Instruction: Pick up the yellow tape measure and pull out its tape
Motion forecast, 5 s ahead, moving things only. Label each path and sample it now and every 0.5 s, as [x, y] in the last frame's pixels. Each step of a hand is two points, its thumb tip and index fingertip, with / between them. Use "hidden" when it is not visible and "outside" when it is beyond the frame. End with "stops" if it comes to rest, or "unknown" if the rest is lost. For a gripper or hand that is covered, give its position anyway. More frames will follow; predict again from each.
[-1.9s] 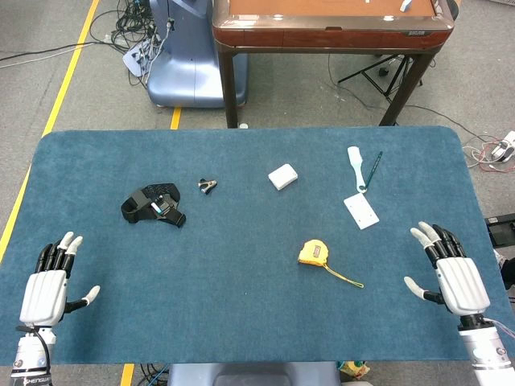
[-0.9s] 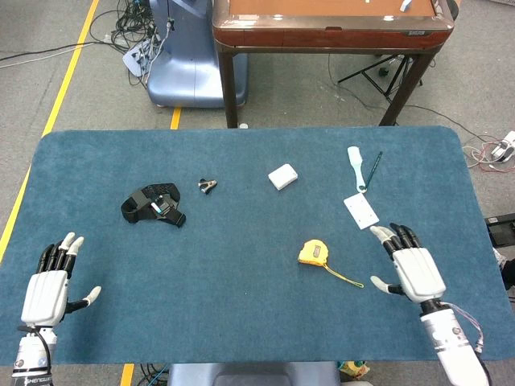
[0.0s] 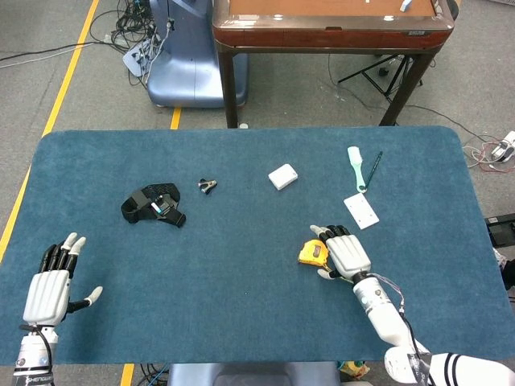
yellow tape measure: [314, 253] [314, 252] [314, 252] [314, 252] [313, 253] [309, 252] [285, 238] [258, 234] [241, 235] [233, 236] [227, 237]
left robot hand: [101, 288]/[85, 238] [101, 288]/[85, 239] [103, 288]/[86, 239] [102, 289]/[85, 239] [104, 289]/[87, 239] [106, 285]/[91, 236] [139, 266]/[133, 213] [178, 256]/[174, 200] [197, 253]/[190, 200] [209, 250]/[201, 199] [215, 248]/[206, 198]
right robot hand: [319, 271]/[311, 227] [319, 266]/[313, 222] [318, 265]/[311, 231] [315, 264]/[309, 235] [315, 267]/[308, 238] [310, 265]/[304, 236] [286, 252]/[279, 221] [259, 249]/[252, 217] [242, 251]/[236, 218] [233, 250]/[228, 219] [227, 251]/[223, 219]

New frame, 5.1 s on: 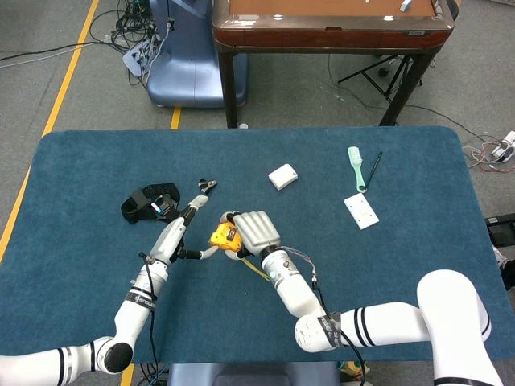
yellow tape measure: [226, 237] [226, 238] [228, 238] [230, 239] [231, 239] [232, 239] [233, 238] [233, 236] [233, 234] [238, 232] [251, 233]
left robot hand: [216, 248]/[207, 198] [216, 247]/[205, 197] [212, 245]/[200, 196] [210, 243]/[196, 195] [204, 237]/[190, 191] [196, 232]/[186, 194] [191, 228]/[189, 206] [187, 227]/[188, 217] [185, 225]/[188, 222] [180, 223]/[182, 220] [166, 221]/[168, 217]
right robot hand: [226, 252]/[222, 220] [226, 252]/[221, 221] [228, 253]/[223, 220] [230, 253]/[226, 221] [232, 254]/[227, 222] [233, 253]/[228, 222] [233, 253]/[229, 221] [233, 251]/[229, 219] [234, 249]/[229, 218] [238, 247]/[233, 216] [251, 248]/[246, 216]

